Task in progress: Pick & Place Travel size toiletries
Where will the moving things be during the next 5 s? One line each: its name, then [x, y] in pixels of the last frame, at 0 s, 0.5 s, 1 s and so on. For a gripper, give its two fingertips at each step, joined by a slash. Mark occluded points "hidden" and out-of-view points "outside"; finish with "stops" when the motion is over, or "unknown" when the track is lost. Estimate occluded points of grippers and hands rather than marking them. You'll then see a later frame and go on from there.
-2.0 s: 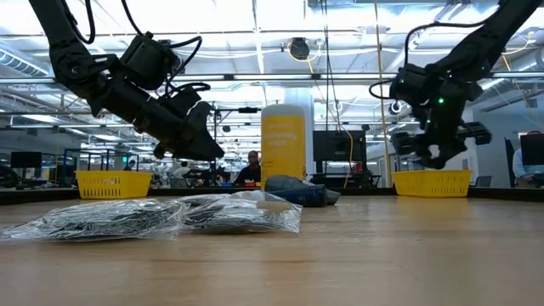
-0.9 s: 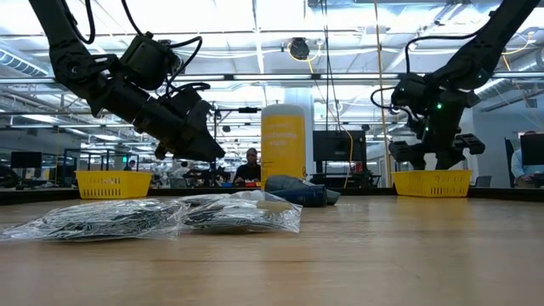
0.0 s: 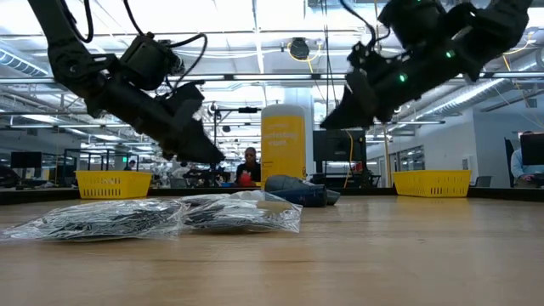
bagged black cable: [207, 203] [207, 203] [207, 203] [208, 197] [210, 192] [221, 167] [235, 148] [244, 140] [281, 148] [520, 47] hidden
robot's left gripper: [221, 164]/[225, 161] [195, 191]/[203, 185] [214, 208]/[221, 203] [219, 204]/[219, 203] [225, 173]/[225, 173] [234, 135]/[234, 135] [241, 113]/[241, 113] [244, 103]/[244, 103] [242, 96]/[238, 80] [242, 99]/[239, 86] [241, 98]/[244, 92]
robot's right gripper: [320, 133]/[327, 135] [306, 181]/[314, 180] [304, 184]/[312, 183] [304, 184]/[312, 183] [325, 122]/[331, 126] [338, 140]/[342, 147] [261, 133]/[272, 146] [259, 131]/[261, 135] [295, 133]/[295, 133] outside outside

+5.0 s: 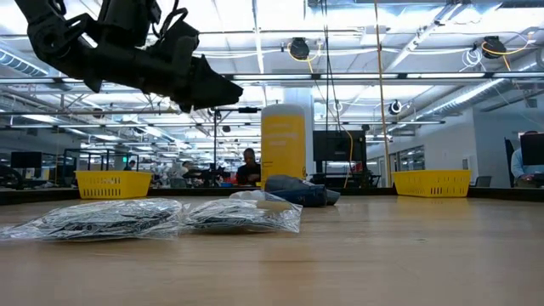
blue plastic basket: hidden hidden hidden hidden [525, 181] [485, 183] [516, 181] hidden hidden hidden hidden
robot's left gripper: [241, 98]/[244, 92] [241, 98]/[244, 92] [242, 94]/[245, 88] [243, 93]/[245, 87] [246, 89]/[248, 83] stops
robot's right gripper: outside outside outside outside [488, 153]/[488, 154] [431, 135]/[423, 140] outside outside outside outside [427, 95]/[427, 95]

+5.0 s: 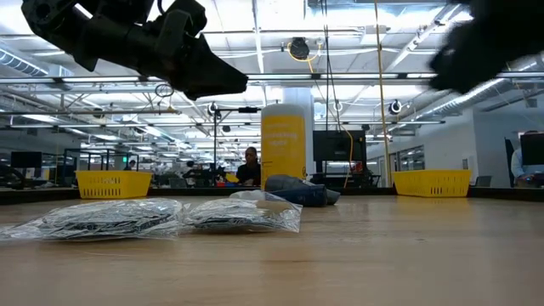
gray toiletry tube: [300, 189] [300, 189] [300, 189] [296, 188] [274, 183] [232, 172] [128, 150] [112, 162] [114, 165] hidden hidden
robot's left gripper: [248, 88]/[249, 81] [214, 136]/[220, 136] [247, 148]/[251, 146] [293, 176]/[291, 188] [293, 194]/[290, 203] [229, 173]/[229, 180] [107, 142]/[119, 150] [99, 161]/[116, 165] [111, 164]/[128, 166] [112, 161]/[136, 164] [171, 128]/[185, 119]
robot's right gripper: [427, 95]/[427, 95] [334, 152]/[338, 153] [338, 202]/[348, 199] [347, 218]/[362, 216] [355, 218]/[369, 218] stops

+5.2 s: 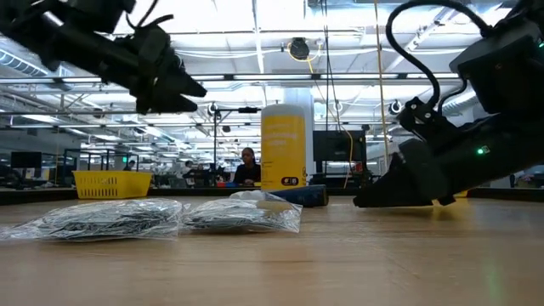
dark blue toiletry tube: [296, 197] [296, 197] [296, 197] [303, 195] [310, 192] [317, 190] [325, 188] [332, 178] [333, 176] [366, 155] [413, 137]
white toiletry tube: [257, 198] [257, 198] [257, 198] [254, 198] [251, 199] [248, 199] [244, 199] stops
robot's left gripper: [200, 108]/[207, 95] [210, 134]/[211, 132] [227, 157]/[231, 155] [291, 186]/[296, 191] [297, 202]/[295, 203] [302, 199]/[301, 200] [308, 192]/[308, 195] [313, 184]/[313, 185] [313, 184]/[314, 185] [279, 176]/[287, 177] [288, 194]/[302, 204]
robot's right gripper: [356, 215]/[369, 215] [353, 211]/[367, 210] [353, 210]/[367, 209] [352, 208]/[365, 208] [349, 207]/[360, 208] [329, 146]/[338, 156] [342, 187]/[343, 192] [331, 192]/[332, 193] [331, 189]/[332, 192] [366, 166]/[370, 166] [421, 135]/[431, 134]

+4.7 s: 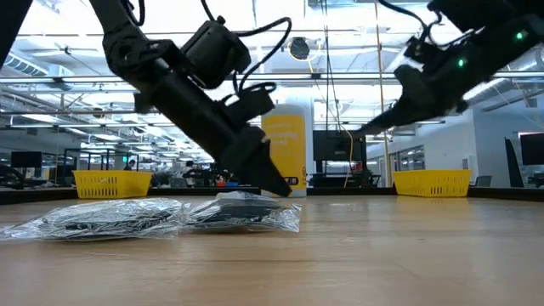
dark blue toiletry tube: [377, 125] [436, 144] [431, 162] hidden hidden hidden hidden hidden hidden hidden hidden
white toiletry tube: [244, 199] [238, 199] [238, 199] [236, 199] stops
bagged black cable: [204, 210] [204, 210] [204, 210] [204, 210] [204, 210] [204, 210] [204, 210] [206, 209] [209, 208] [211, 206] [146, 167]
robot's left gripper: [277, 185]/[290, 192] [288, 194]/[302, 204] [286, 197]/[300, 207] [286, 202]/[299, 209] [272, 156]/[289, 157] [219, 171]/[241, 174] [199, 186]/[233, 178] [216, 194]/[255, 182] [221, 208]/[248, 202] [228, 217]/[238, 216] [184, 177]/[187, 175]
robot's right gripper: [386, 129]/[394, 130] [434, 152]/[445, 150] [428, 170]/[438, 168] [427, 174]/[443, 169] [368, 144]/[378, 146] [355, 151]/[361, 153] [329, 188]/[335, 187] [332, 195]/[338, 194] [325, 180]/[331, 179] [320, 173]/[327, 174] [319, 172]/[326, 173]

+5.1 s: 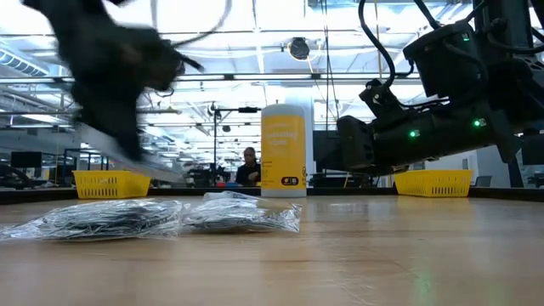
bagged black cable: [241, 216] [241, 216] [241, 216] [241, 216] [241, 216] [241, 216] [241, 216] [242, 215] [244, 214] [250, 213] [273, 210]
robot's left gripper: [141, 166]/[144, 163] outside outside outside outside [102, 65]/[104, 38] [181, 140]/[196, 147] [207, 169]/[207, 165] [202, 168]/[201, 163] [195, 152]/[165, 129] [233, 215]/[212, 203]
robot's right gripper: [319, 172]/[326, 173] [313, 169]/[320, 170] [309, 167]/[316, 169] [309, 167]/[316, 169] [310, 168]/[316, 169] [307, 167]/[314, 169] [293, 171]/[296, 175] [233, 163]/[236, 167] [258, 202]/[249, 202] [322, 208]/[322, 220] [295, 182]/[307, 224]

